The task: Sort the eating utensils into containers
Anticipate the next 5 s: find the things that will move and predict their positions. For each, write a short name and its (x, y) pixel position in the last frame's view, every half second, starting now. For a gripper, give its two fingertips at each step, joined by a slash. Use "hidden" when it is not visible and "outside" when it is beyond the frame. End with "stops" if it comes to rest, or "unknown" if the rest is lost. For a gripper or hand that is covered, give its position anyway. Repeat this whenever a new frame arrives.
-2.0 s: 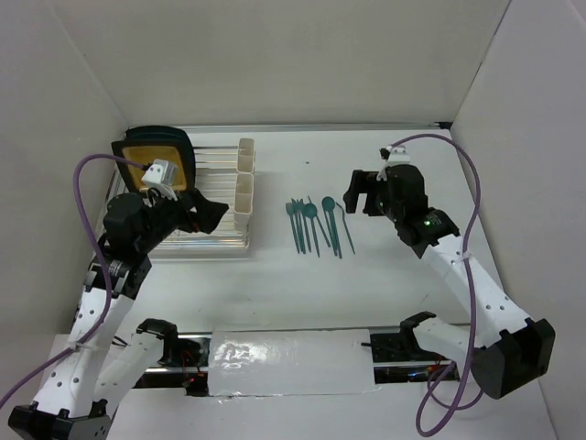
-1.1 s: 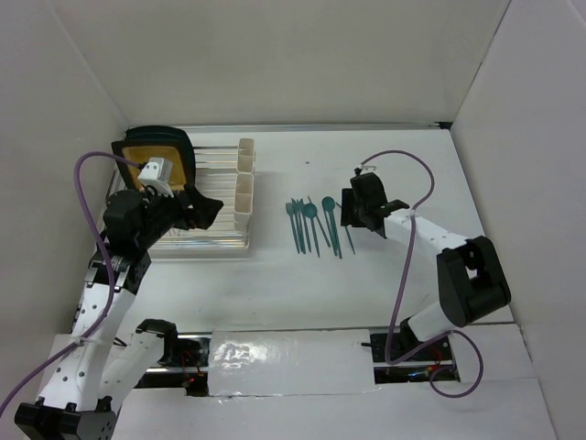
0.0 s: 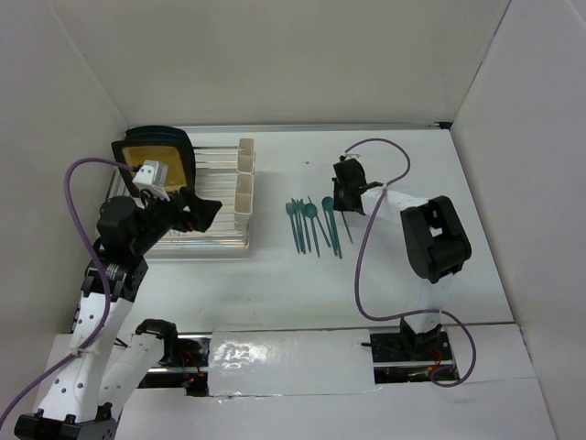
teal plastic fork: (343, 217) (283, 140) (264, 180) (262, 183) (258, 180) (259, 167) (250, 122) (254, 129) (252, 145) (252, 159) (252, 159)
robot's left gripper: (193, 195)/(220, 201) (207, 199)/(230, 211) (237, 192)/(247, 214) (247, 179)/(253, 205) (267, 175)/(269, 195) (274, 169)/(274, 169) (263, 119)/(263, 119) (264, 123)/(264, 123) (249, 118)/(262, 133) (225, 103)/(248, 122) (217, 123)/(242, 145)
robot's right gripper: (340, 204)/(340, 204) (280, 125)/(280, 125) (259, 164)/(259, 164) (261, 167)/(261, 167) (255, 165)/(255, 165) (252, 146)/(272, 140) (363, 124)/(392, 132) (338, 193)/(365, 200) (330, 201)/(358, 206) (326, 200)/(344, 201) (326, 215)/(339, 215)

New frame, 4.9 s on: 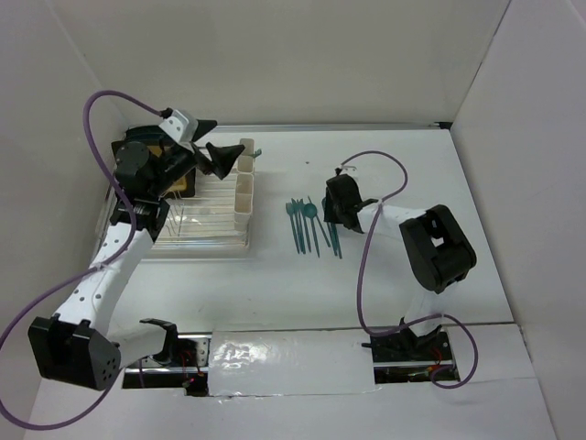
teal plastic spoon: (332, 225) (334, 225) (334, 222) (333, 218) (333, 217) (333, 217) (330, 216) (306, 202) (292, 200) (277, 193) (266, 166)
teal chopstick: (336, 231) (338, 230) (356, 233) (390, 241) (392, 241) (392, 241) (392, 241) hidden hidden hidden hidden
robot's left gripper: (217, 122)/(243, 144) (212, 144)/(237, 167) (215, 164)/(238, 189) (244, 166)/(260, 189) (246, 175)/(264, 195) (245, 177)/(264, 196) (260, 192)/(275, 208) (275, 201)/(286, 212) (276, 201)/(287, 212) (276, 201)/(286, 210) (280, 203)/(280, 204)
robot's right gripper: (328, 214)/(340, 215) (334, 218)/(338, 218) (334, 211)/(334, 211) (336, 190)/(336, 190) (332, 202)/(344, 203) (329, 214)/(337, 214) (331, 211)/(331, 211) (306, 192)/(306, 192) (292, 194)/(292, 194) (278, 188)/(278, 188) (273, 183)/(276, 184)

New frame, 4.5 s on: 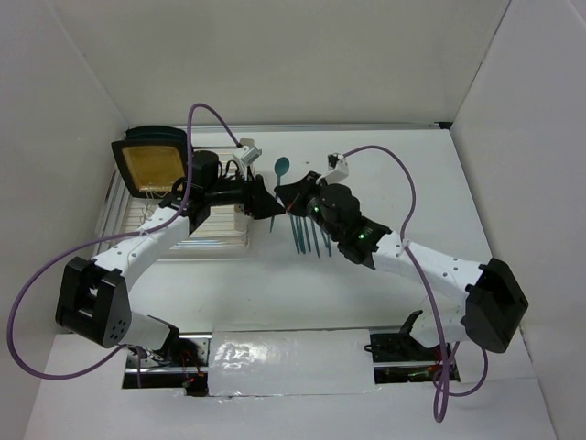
teal plastic spoon: (277, 193) (266, 166) (255, 139) (253, 128) (252, 135) (248, 146) (252, 155) stops
robot's left gripper: (276, 201)/(286, 210) (280, 203)/(280, 204) (274, 172)/(275, 172) (261, 138)/(261, 138) (258, 144)/(258, 145) (255, 153)/(255, 153) (251, 152)/(255, 158) (231, 131)/(246, 151) (228, 162)/(245, 186) (228, 193)/(245, 215) (227, 193)/(245, 216)
robot's right gripper: (278, 188)/(278, 188) (273, 183)/(276, 184) (320, 190)/(341, 194) (316, 220)/(346, 226) (325, 218)/(356, 224) (327, 214)/(357, 221) (324, 215)/(354, 221) (316, 224)/(346, 228) (322, 228)/(338, 229) (318, 218)/(328, 219) (309, 220)/(318, 219)

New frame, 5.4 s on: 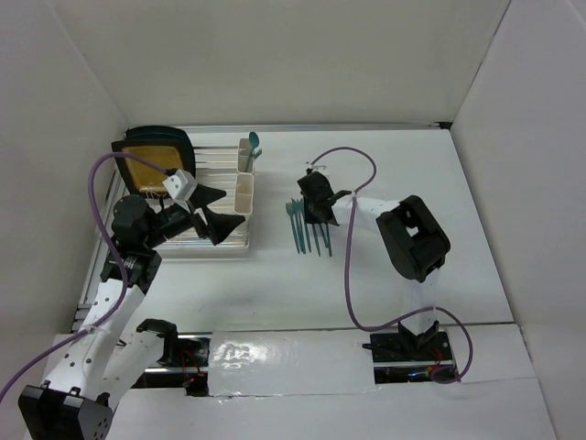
teal plastic spoon: (313, 228) (304, 196) (300, 186) (297, 185) (293, 181) (259, 149) (232, 124) (243, 136) (244, 141) (250, 150) (250, 150)
robot's left gripper: (227, 193)/(244, 216) (255, 194)/(270, 206) (287, 189)/(305, 201) (291, 178)/(304, 186) (301, 178)/(302, 179) (285, 156)/(286, 156) (235, 119)/(237, 120) (246, 131)/(247, 132) (246, 135)/(247, 136) (241, 136)/(251, 145) (214, 114)/(232, 129)
robot's right gripper: (312, 217)/(312, 217) (307, 189)/(307, 189) (297, 172)/(297, 172) (297, 166)/(297, 166) (300, 168)/(303, 169) (306, 145)/(332, 153) (337, 179)/(365, 187) (332, 189)/(360, 196) (329, 192)/(356, 198) (325, 194)/(352, 200) (316, 206)/(343, 210)

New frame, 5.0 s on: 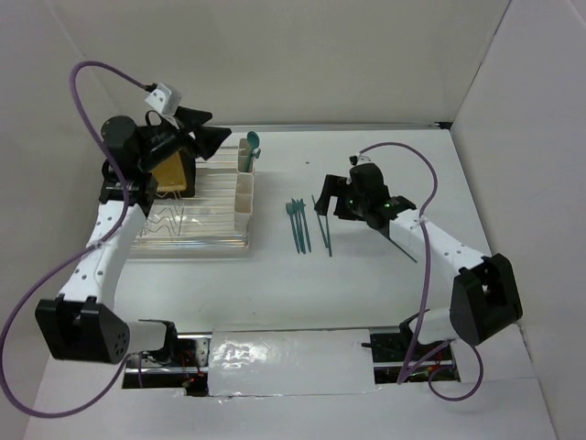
teal chopstick: (392, 241) (392, 241) (392, 241) (392, 241) (392, 241) (392, 241) (392, 238) (390, 233) (375, 227) (355, 228) (340, 229)
robot's left gripper: (213, 115)/(231, 129) (239, 181)/(252, 200) (242, 190)/(254, 208) (241, 190)/(254, 208) (241, 190)/(254, 208) (243, 193)/(255, 211) (244, 195)/(256, 213) (242, 197)/(254, 218) stops
robot's right gripper: (316, 207)/(343, 211) (343, 214)/(368, 218) (372, 219)/(390, 227) (378, 216)/(390, 233) (385, 222)/(392, 244) (387, 225)/(391, 244) (388, 233)/(390, 244) (388, 236)/(388, 236) (370, 230)/(370, 230) (339, 233)/(347, 234) (340, 236)/(340, 236)

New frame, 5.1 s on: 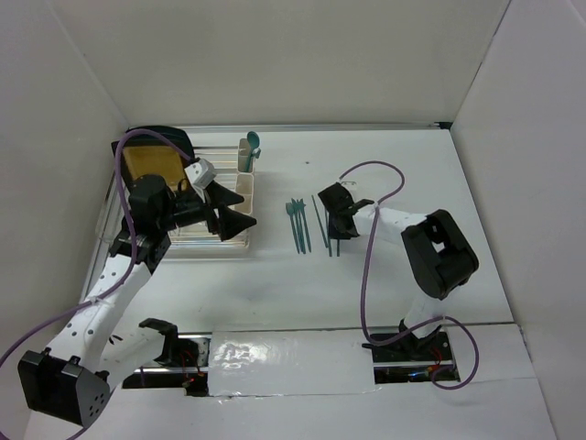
teal chopstick: (339, 228) (313, 210) (302, 201) (298, 195) (270, 172) (241, 149) (243, 160) (254, 164) (254, 169) stops
robot's left gripper: (245, 199)/(257, 219) (254, 195)/(272, 200) (283, 191)/(304, 192) (305, 191)/(308, 191) (281, 142)/(282, 143) (256, 136)/(256, 136) (259, 148)/(260, 149) (254, 151)/(264, 160) (228, 125)/(249, 141) (224, 168)/(243, 188) (228, 183)/(245, 201)
robot's right gripper: (339, 236)/(339, 236) (316, 219)/(316, 219) (303, 217)/(303, 217) (298, 210)/(298, 210) (308, 192)/(336, 188) (321, 212)/(352, 214) (323, 224)/(353, 227) (322, 229)/(351, 231) (321, 216)/(342, 217) (327, 226)/(337, 226) (330, 220)/(334, 219)

